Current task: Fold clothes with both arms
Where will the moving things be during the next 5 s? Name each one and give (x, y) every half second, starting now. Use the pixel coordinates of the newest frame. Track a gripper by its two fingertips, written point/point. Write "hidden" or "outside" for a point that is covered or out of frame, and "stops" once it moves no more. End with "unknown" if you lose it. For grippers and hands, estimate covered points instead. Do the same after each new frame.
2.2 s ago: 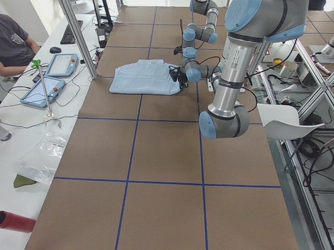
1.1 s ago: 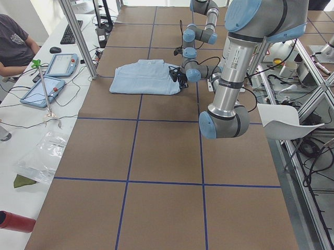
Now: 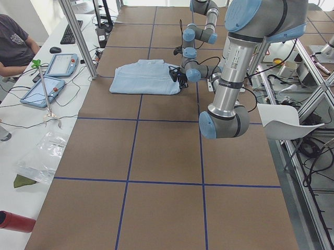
light blue shirt: (146, 78) (146, 78) (148, 78) (160, 77) (171, 77) (172, 78) (169, 79) (166, 81) (165, 80) stops
robot's left gripper: (180, 89)/(180, 89) (180, 88)/(180, 88) (182, 82)/(181, 82) (190, 74)/(190, 74) (207, 64)/(207, 64) (202, 62)/(202, 62) (185, 69)/(185, 69) (171, 73)/(171, 73) (158, 80)/(158, 80) (149, 86)/(148, 86) (147, 90)/(146, 89)
robot's right gripper: (185, 74)/(187, 71) (185, 72)/(185, 72) (186, 67)/(186, 67) (192, 60)/(192, 60) (200, 52)/(200, 52) (195, 50)/(195, 50) (177, 50)/(177, 50) (163, 55)/(163, 55) (152, 62)/(153, 62) (148, 68)/(148, 68) (146, 71)/(146, 71)

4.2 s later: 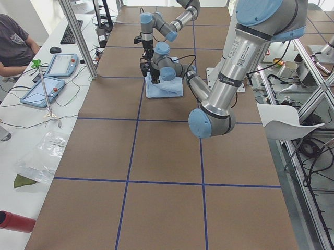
robot's left gripper: (153, 83)/(153, 83) (147, 88)/(147, 88) (147, 91)/(146, 88) (145, 94)/(142, 84) (141, 97)/(138, 85) (128, 111)/(131, 98) (116, 142)/(124, 127) (117, 173)/(127, 156) (125, 190)/(134, 172) (132, 188)/(137, 170) (142, 180)/(145, 162)
robot's right gripper: (150, 65)/(150, 65) (147, 70)/(147, 70) (144, 71)/(147, 69) (141, 70)/(147, 66) (139, 60)/(143, 55) (141, 31)/(140, 25) (150, 14)/(149, 8) (159, 6)/(158, 1) (163, 6)/(163, 1) (165, 7)/(165, 2) (164, 6)/(165, 2)

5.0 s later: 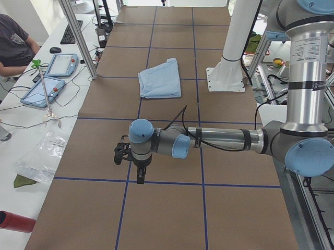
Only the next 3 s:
robot's left gripper: (142, 179)/(145, 161) (146, 175)/(149, 157) (148, 181)/(152, 163) stops

